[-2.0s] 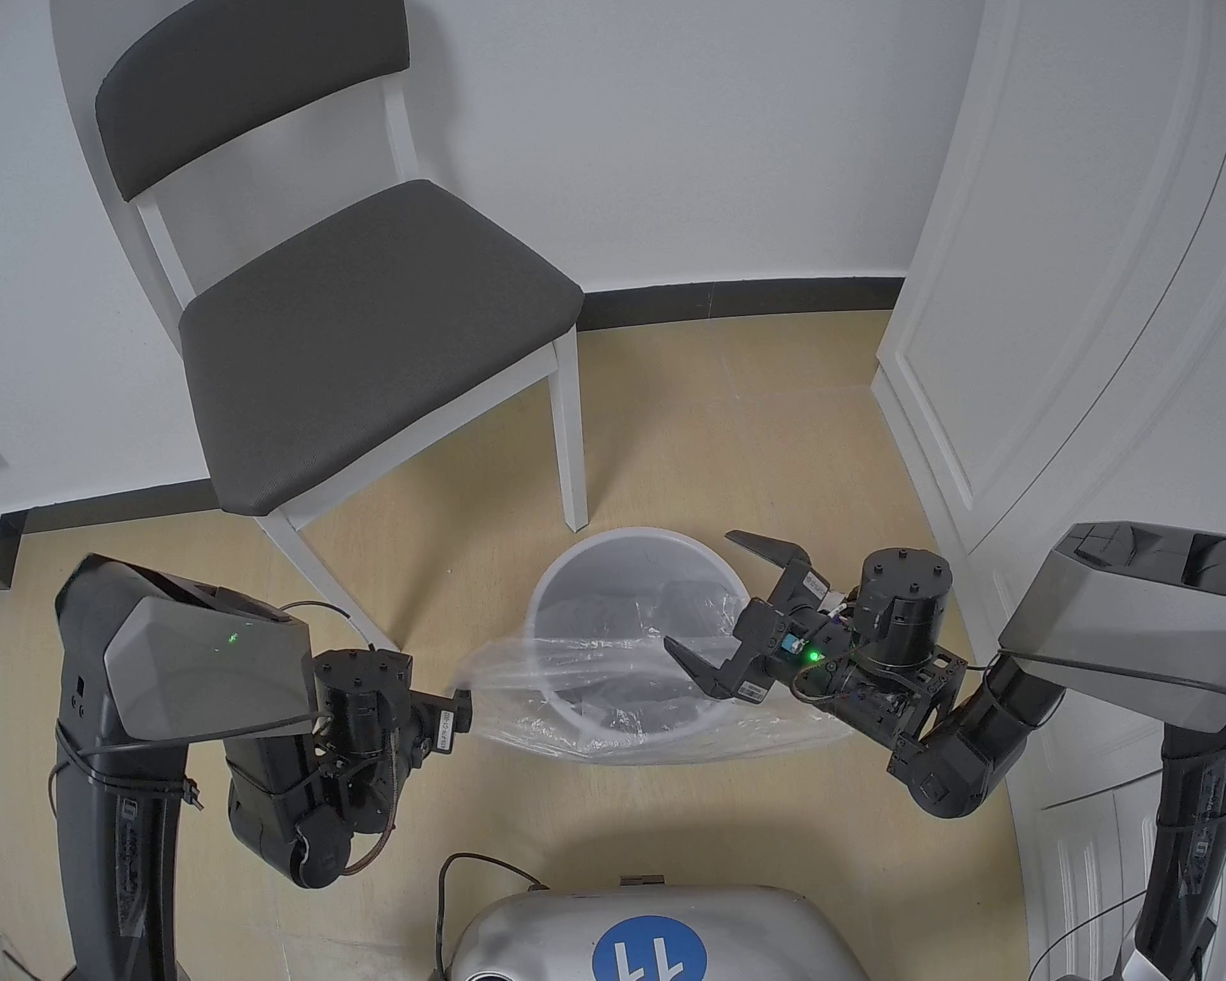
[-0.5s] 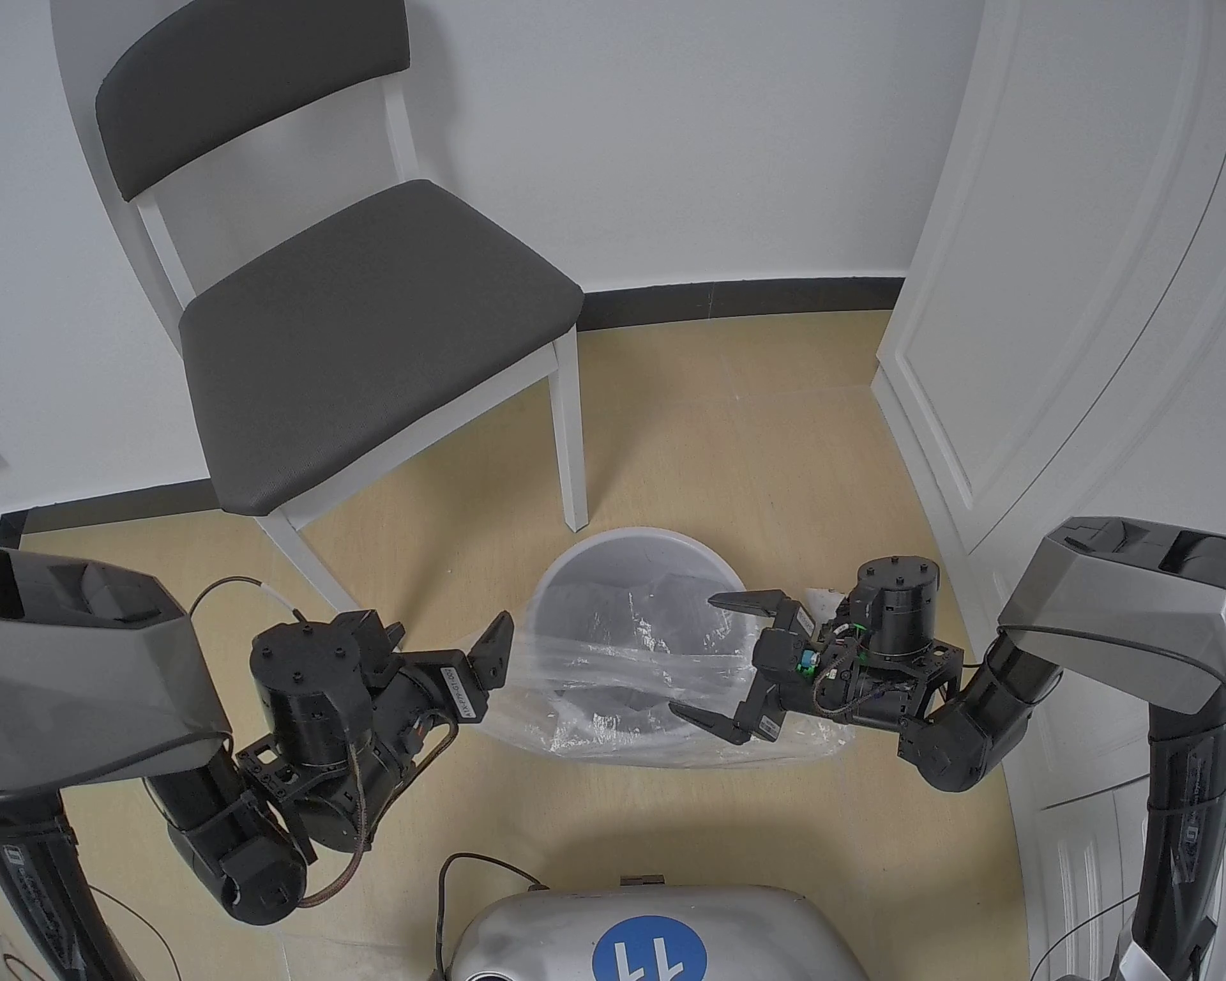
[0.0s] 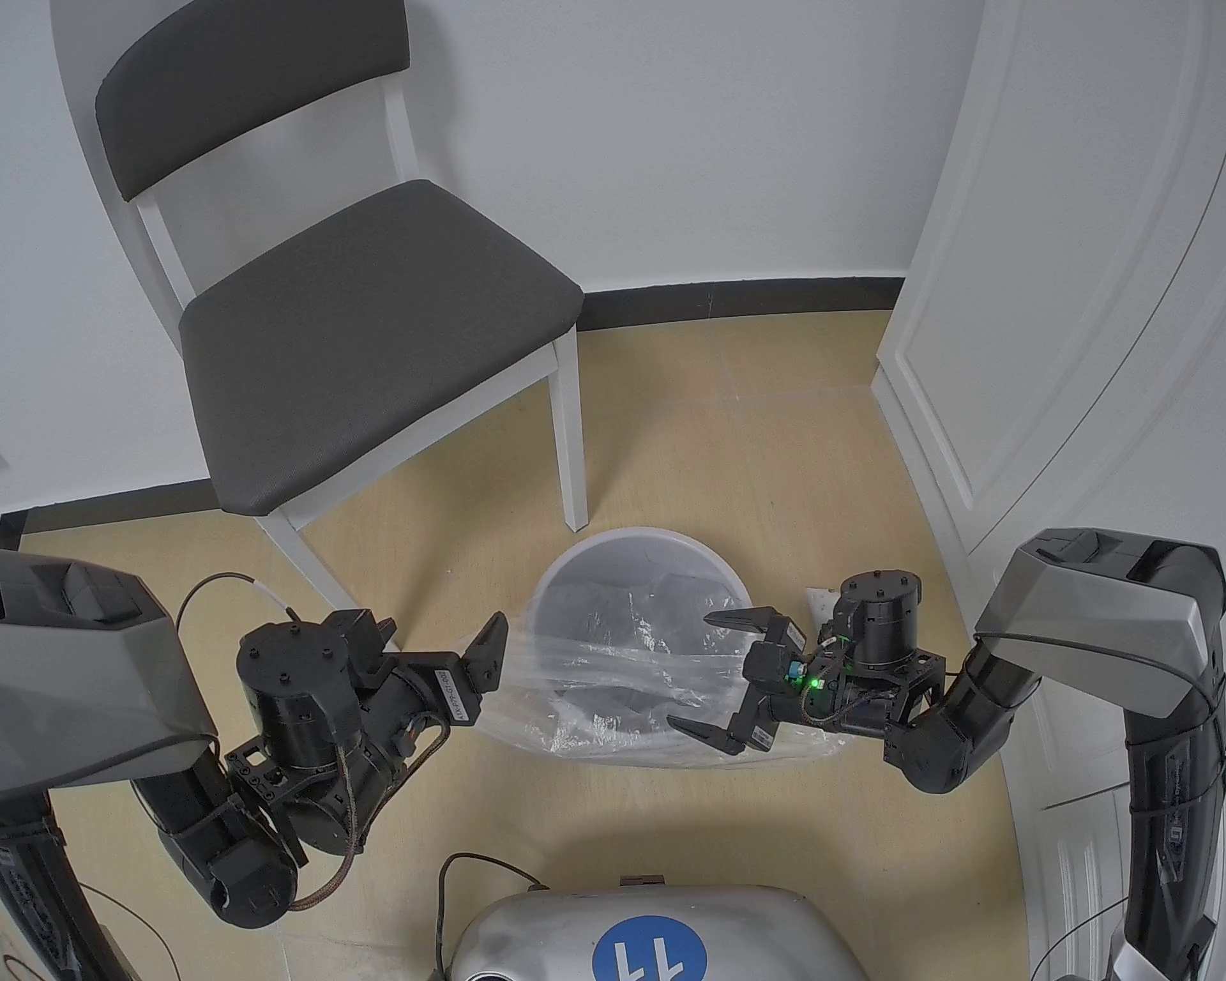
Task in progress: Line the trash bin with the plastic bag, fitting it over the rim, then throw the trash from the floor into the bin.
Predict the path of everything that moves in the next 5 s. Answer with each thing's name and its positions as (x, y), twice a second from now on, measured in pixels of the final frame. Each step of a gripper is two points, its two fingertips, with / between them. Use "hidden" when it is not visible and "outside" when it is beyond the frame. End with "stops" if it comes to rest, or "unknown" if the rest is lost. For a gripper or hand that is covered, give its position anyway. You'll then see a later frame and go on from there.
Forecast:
clear plastic bag: (655, 676) (653, 674) (655, 672) (650, 658) (645, 639) (644, 611) stops
robot's left gripper: (393, 629)/(498, 625) (388, 634)/(493, 630) (384, 636)/(491, 634) (384, 639)/(491, 638) (384, 643)/(491, 644) (381, 648)/(489, 650) (383, 654)/(492, 657) (383, 657)/(492, 661) (379, 645)/(489, 649) (320, 621)/(437, 638) (226, 564)/(342, 560)
robot's right gripper: (674, 720)/(709, 626) (689, 690)/(697, 667) (696, 656)/(698, 651) (706, 581)/(708, 577) (688, 508)/(692, 505) (683, 444)/(687, 442) (679, 457)/(684, 455) (623, 468)/(708, 431) (615, 467)/(703, 423) (704, 516)/(794, 467) (867, 470)/(957, 437)

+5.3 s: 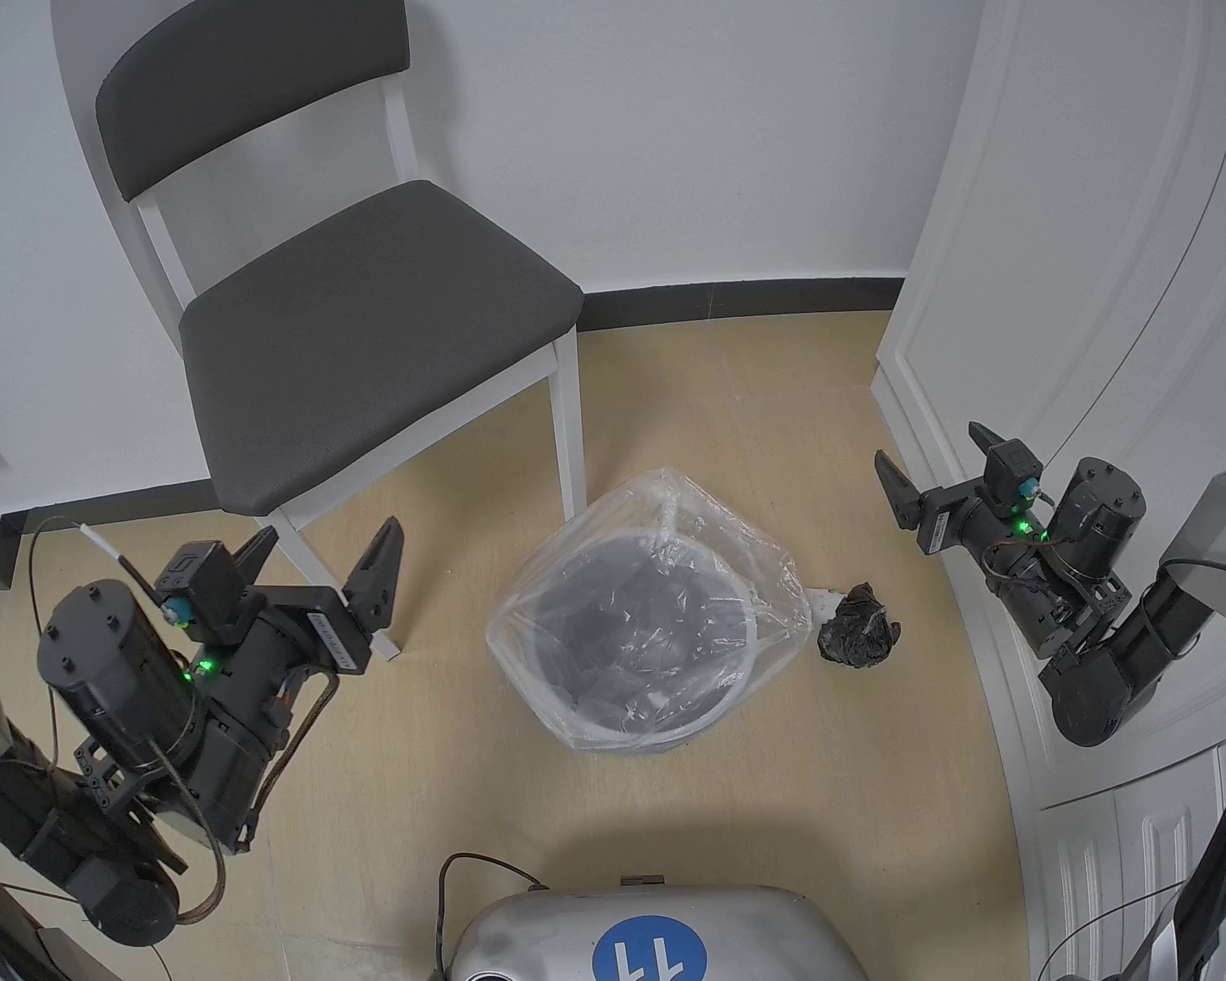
clear plastic bag: (647, 613) (647, 613) (647, 613) (647, 613) (648, 613) (648, 617) (646, 630) (642, 646) stops
robot's left gripper: (277, 539)/(396, 533) (387, 554)/(496, 558) (459, 541)/(554, 554) (455, 538)/(549, 547) (472, 584)/(564, 599) (441, 583)/(530, 598) (425, 575)/(509, 584) (430, 607)/(510, 617) (433, 629)/(512, 639) stops
robot's right gripper: (880, 460)/(969, 432) (834, 493)/(920, 463) (792, 488)/(869, 493) (781, 516)/(859, 522) (771, 548)/(849, 550) (778, 560)/(854, 563) (767, 577)/(841, 579) (758, 612)/(829, 612) (753, 628)/(824, 627) stops

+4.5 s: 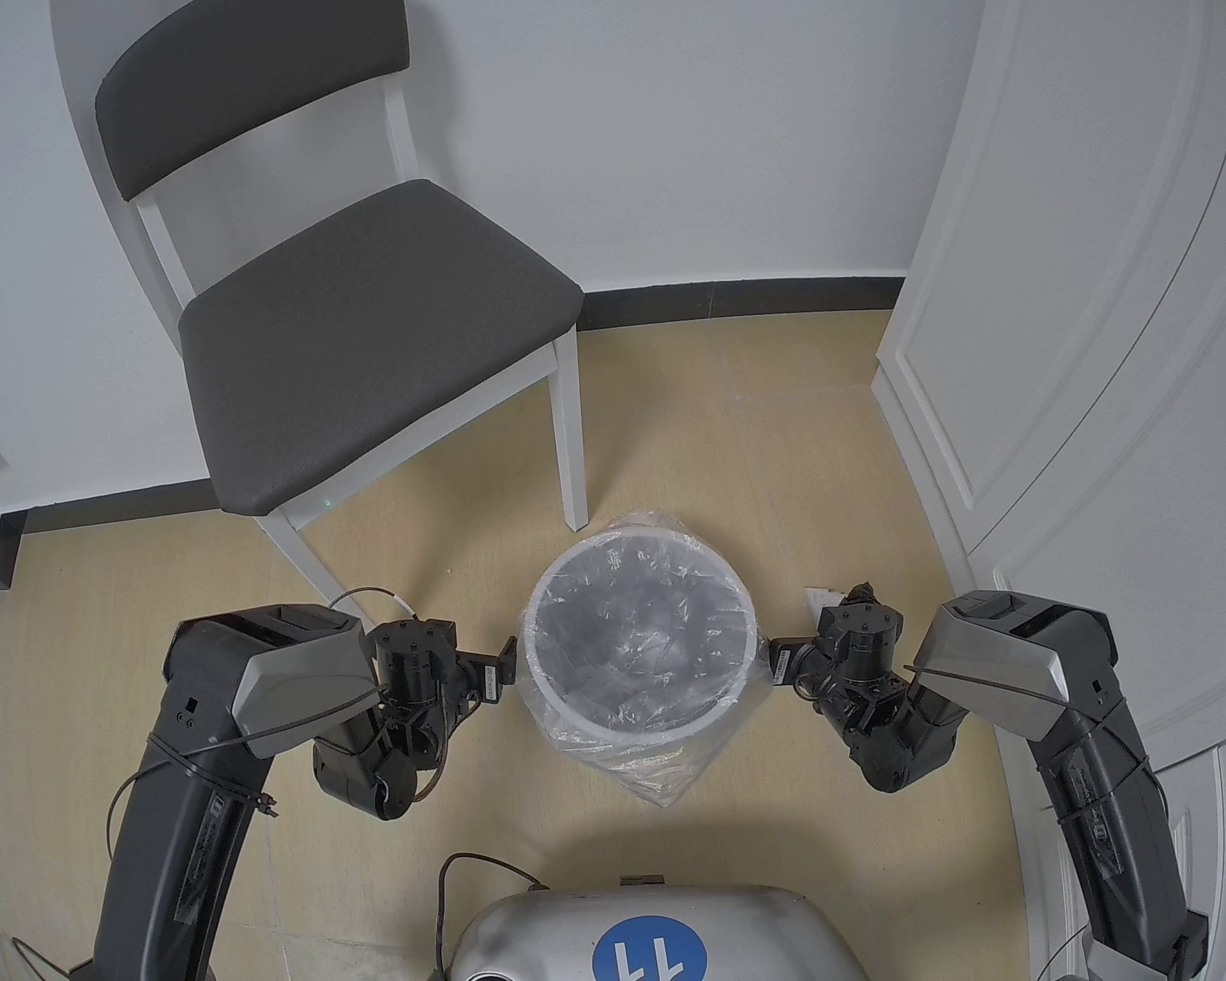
clear plastic bag: (642, 653) (642, 653) (642, 653) (643, 653) (641, 651) (638, 646) (638, 637) stops
robot's left gripper: (433, 635)/(511, 646) (433, 635)/(511, 645) (426, 618)/(505, 631) (403, 597)/(480, 613) (442, 628)/(519, 651) (455, 651)/(531, 676) (442, 659)/(520, 680) (437, 642)/(516, 658) (424, 668)/(503, 687) (421, 654)/(500, 674) (429, 646)/(507, 675)
robot's right gripper: (754, 630)/(824, 629) (753, 628)/(824, 627) (753, 630)/(824, 628) (792, 606)/(864, 601) (757, 639)/(833, 625) (740, 674)/(815, 656) (738, 692)/(812, 674) (750, 661)/(825, 652) (758, 695)/(833, 682) (768, 691)/(845, 674) (775, 686)/(856, 660)

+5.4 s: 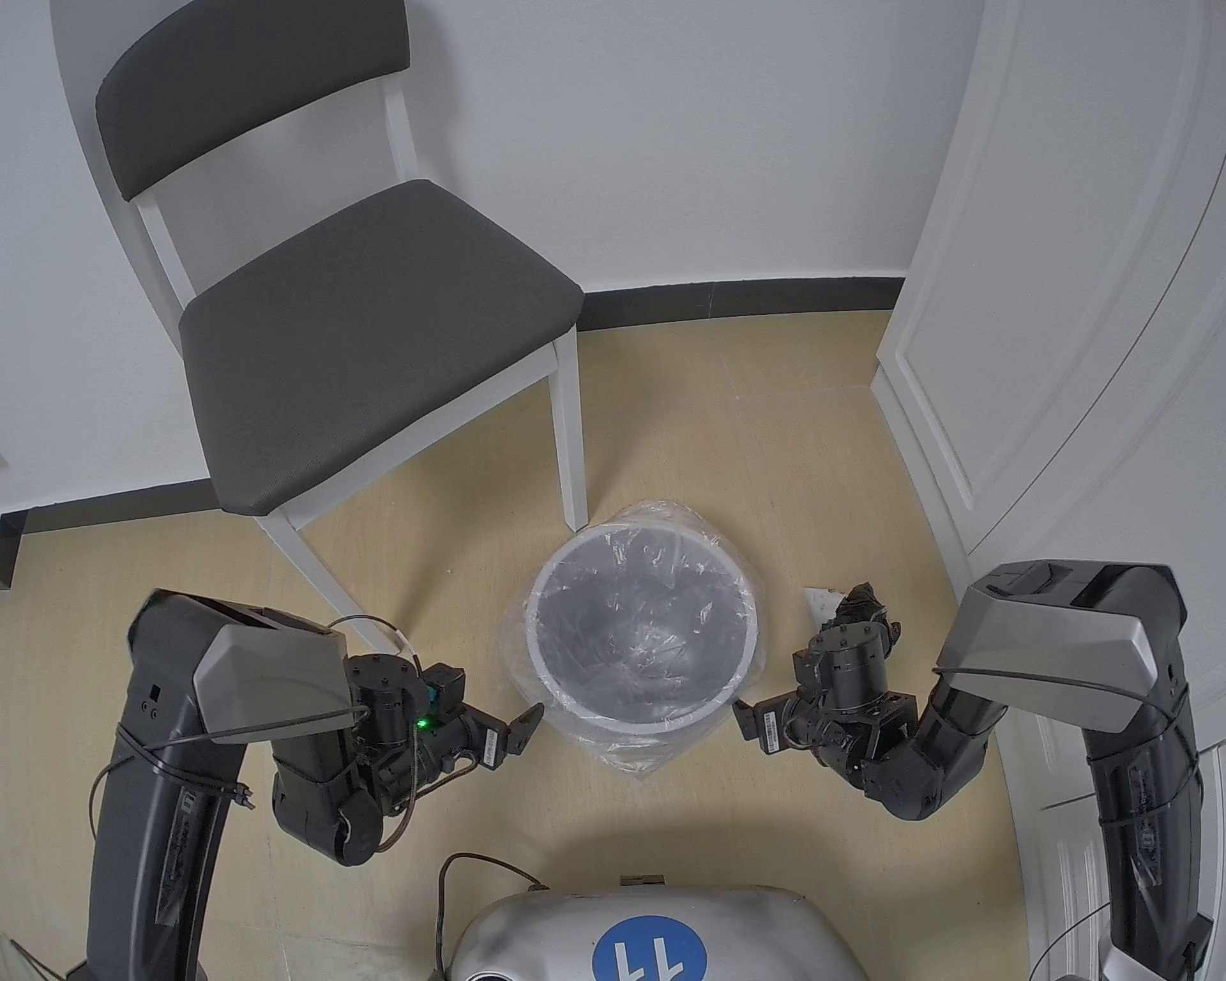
robot's left gripper: (463, 677)/(539, 712) (453, 677)/(531, 692) (447, 663)/(525, 667) (442, 675)/(520, 680) (441, 673)/(520, 679) (441, 673)/(520, 679) (441, 672)/(520, 677) (427, 651)/(507, 662) (416, 593)/(497, 597) (445, 600)/(523, 594) (455, 626)/(533, 623)
robot's right gripper: (741, 706)/(821, 679) (745, 700)/(821, 680) (762, 673)/(837, 668) (764, 709)/(840, 690) (785, 634)/(865, 610) (772, 551)/(843, 560) (747, 564)/(804, 595) (736, 617)/(795, 644) stops

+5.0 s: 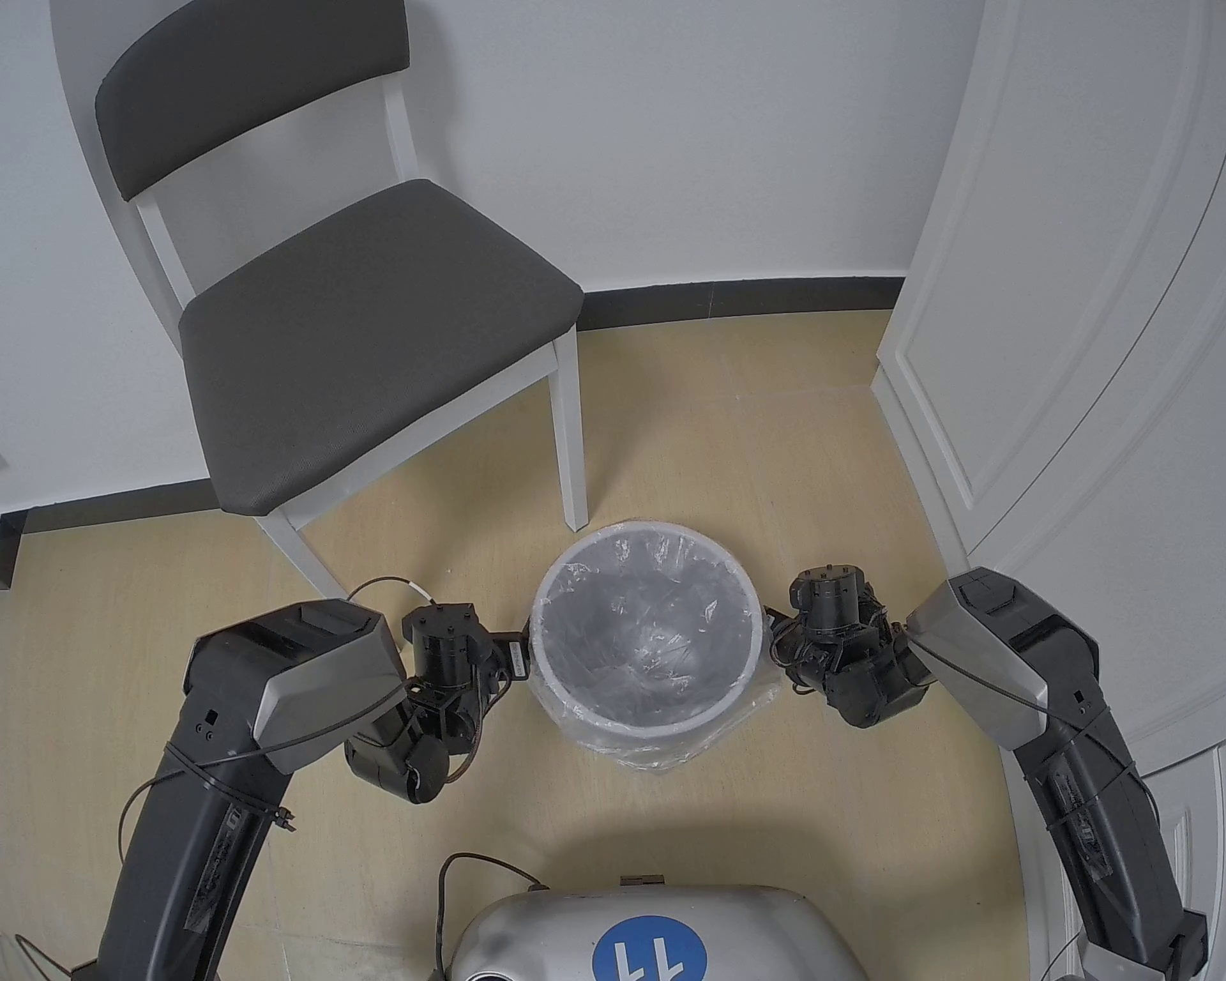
robot's left gripper: (455, 626)/(533, 623) (459, 637)/(539, 638) (461, 657)/(542, 663) (442, 646)/(522, 650) (439, 647)/(519, 649) (438, 647)/(518, 649) (438, 647)/(518, 649) (439, 646)/(519, 647) (415, 645)/(495, 659) (392, 629)/(472, 652) (427, 633)/(505, 653)
robot's right gripper: (734, 616)/(794, 644) (734, 616)/(794, 644) (725, 619)/(785, 646) (755, 608)/(819, 628) (810, 656)/(879, 640) (788, 689)/(848, 651) (764, 674)/(832, 645) (759, 599)/(833, 589) (751, 624)/(824, 615) (790, 588)/(865, 581) (792, 570)/(868, 564)

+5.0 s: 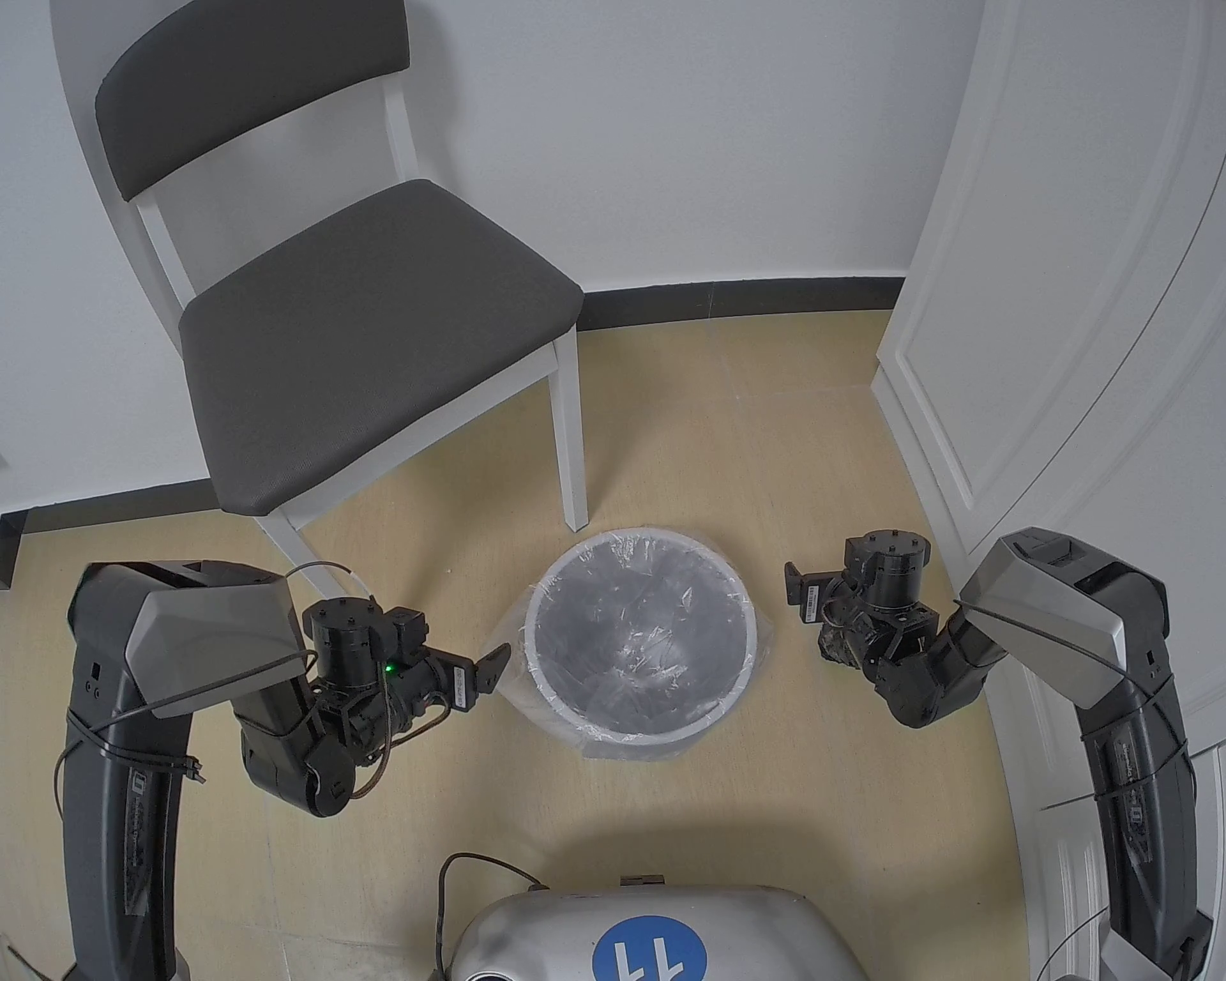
robot's left gripper: (427, 633)/(505, 653) (437, 623)/(518, 642) (463, 694)/(542, 710) (436, 667)/(518, 681) (389, 645)/(474, 673) (409, 597)/(509, 648) (384, 508)/(499, 554) stops
robot's right gripper: (792, 570)/(868, 564) (755, 599)/(831, 594) (730, 638)/(804, 638) (738, 630)/(812, 631) (759, 616)/(836, 607) (799, 644)/(877, 623) (850, 591)/(921, 588) (845, 614)/(910, 620) (823, 621)/(884, 633) (829, 632)/(893, 642) (829, 634)/(894, 643)

